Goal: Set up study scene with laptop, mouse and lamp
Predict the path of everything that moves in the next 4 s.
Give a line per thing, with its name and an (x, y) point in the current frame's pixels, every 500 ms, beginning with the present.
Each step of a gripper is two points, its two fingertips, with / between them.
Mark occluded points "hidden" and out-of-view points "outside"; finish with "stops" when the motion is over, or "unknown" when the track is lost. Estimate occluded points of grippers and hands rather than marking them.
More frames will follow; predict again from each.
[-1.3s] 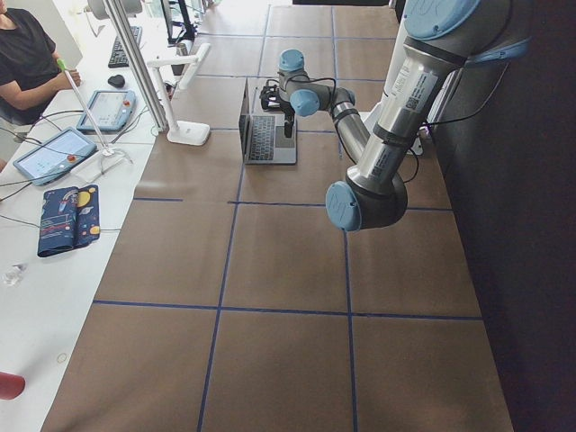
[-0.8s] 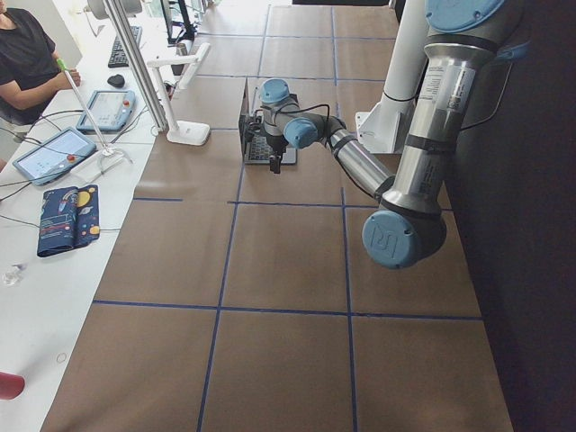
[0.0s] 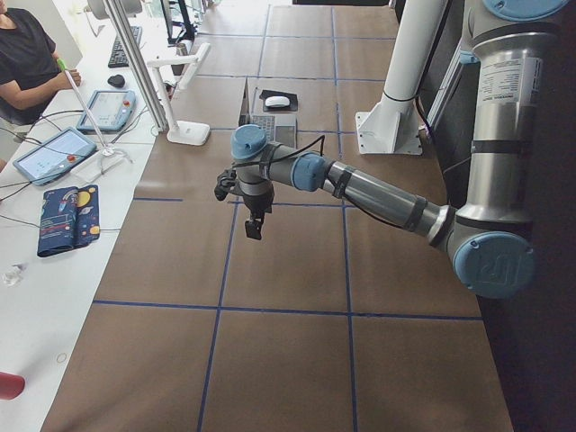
robot's left gripper: (258, 239)/(268, 214) (255, 300)/(264, 269) (261, 335)/(269, 301) (262, 340)/(268, 305) (256, 327)/(261, 293) (257, 329)/(262, 295) (258, 330)/(262, 296) (258, 332)/(262, 298) (258, 335)/(262, 301)

